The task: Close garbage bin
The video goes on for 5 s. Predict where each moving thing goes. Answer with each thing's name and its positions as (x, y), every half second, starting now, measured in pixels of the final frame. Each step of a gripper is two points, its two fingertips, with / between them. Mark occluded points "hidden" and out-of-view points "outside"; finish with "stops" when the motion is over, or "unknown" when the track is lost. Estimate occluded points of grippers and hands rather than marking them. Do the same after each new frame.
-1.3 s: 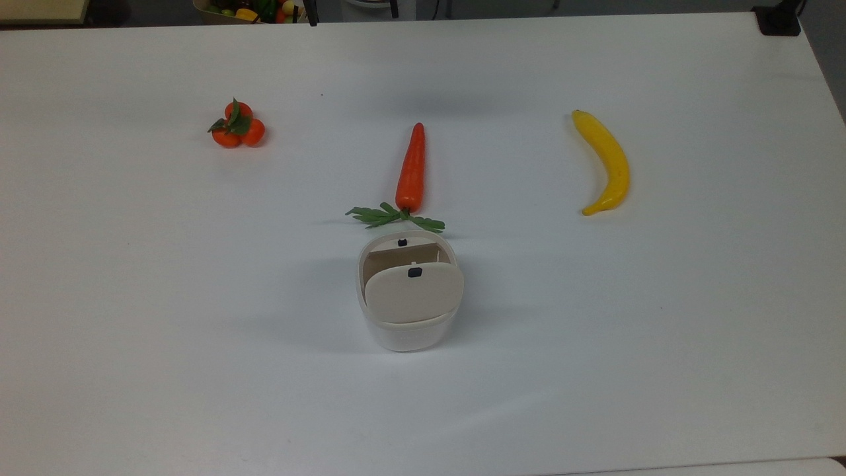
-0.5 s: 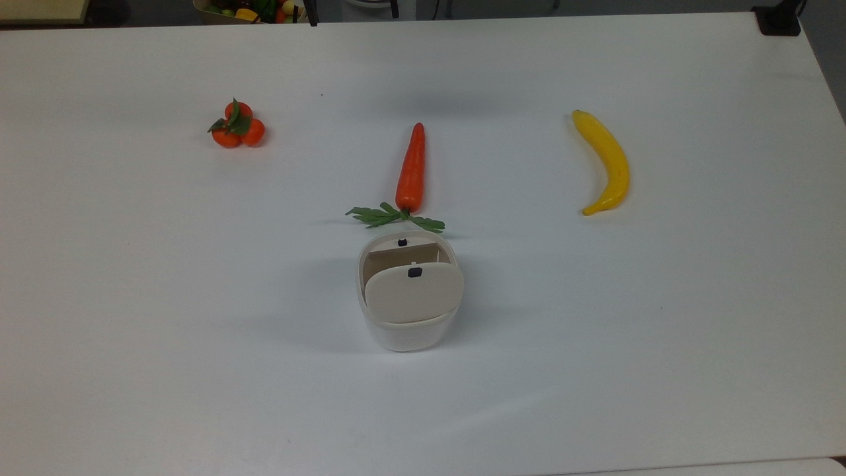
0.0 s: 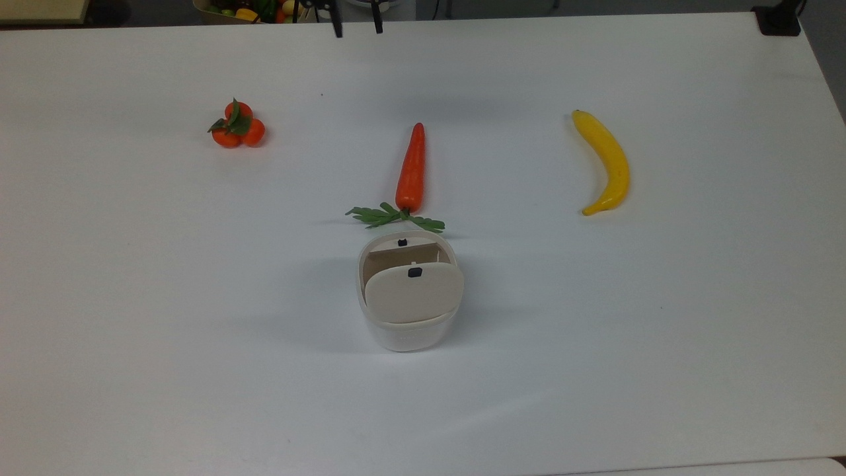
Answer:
white garbage bin lid: (414, 294) (414, 294) (414, 294) (414, 294) (414, 294) (414, 294) (414, 294) (414, 291) (414, 288) (411, 279) (409, 276)
gripper: (340, 34)/(378, 30) (364, 40)/(365, 40) (369, 60)/(369, 60) (363, 105)/(363, 105) (351, 161)/(352, 161) (372, 235)/(373, 235) (399, 274)/(399, 274) (401, 286)/(401, 286) (401, 287)/(401, 287) (404, 269)/(405, 269) (409, 255)/(410, 255)

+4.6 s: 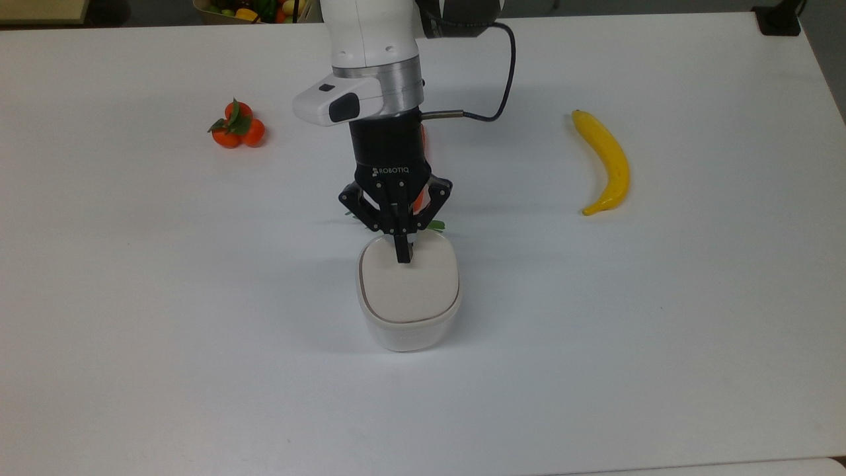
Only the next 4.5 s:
gripper: (406, 262)/(407, 262) (410, 254)/(411, 254) (410, 255)/(411, 255) (411, 256)/(411, 256) (411, 255)/(412, 255) (408, 196)/(420, 195) (365, 82)/(431, 75) (366, 12)/(440, 0) outside (330, 26)/(405, 18)

